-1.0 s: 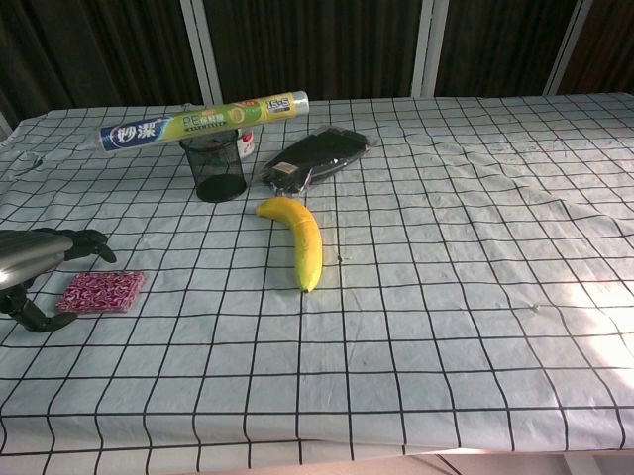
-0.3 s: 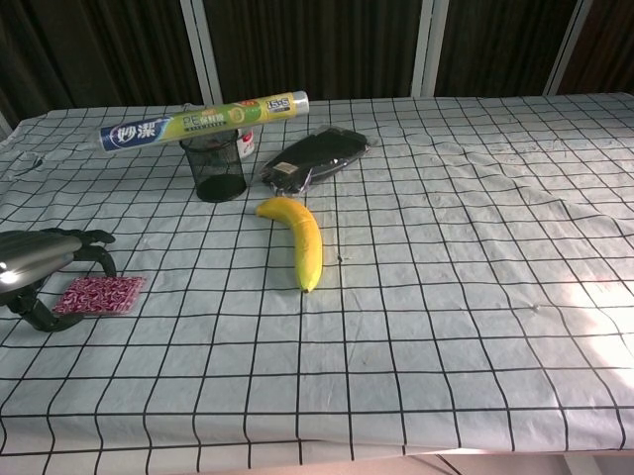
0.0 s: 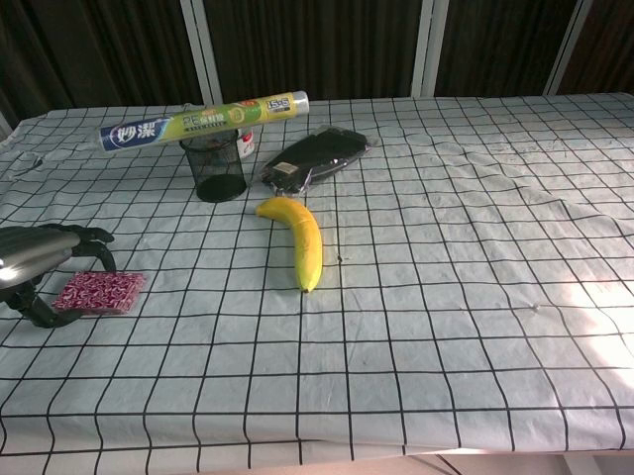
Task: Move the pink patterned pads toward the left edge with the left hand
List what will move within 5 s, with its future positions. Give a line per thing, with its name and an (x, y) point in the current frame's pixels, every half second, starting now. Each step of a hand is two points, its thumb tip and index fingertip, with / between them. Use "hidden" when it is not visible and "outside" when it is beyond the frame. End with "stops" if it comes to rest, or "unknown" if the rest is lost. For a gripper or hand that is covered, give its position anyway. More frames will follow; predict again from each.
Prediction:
pink patterned pad: (98, 291) (64, 270) (7, 280) (17, 287) stops
pink patterned pad: (101, 295) (101, 295) (101, 295) (101, 295) (101, 295) (101, 295) (101, 294) (96, 294) (85, 279) (29, 307) (9, 340)
left robot hand: (82, 313)/(113, 271) (50, 293)/(80, 250) (0, 306)/(17, 262) (0, 304)/(39, 236) (67, 316)/(115, 247) (85, 319)/(121, 268) (88, 318)/(120, 276) (84, 314)/(114, 275) (73, 301)/(104, 260) (10, 332)/(48, 285) (0, 367)/(25, 316)

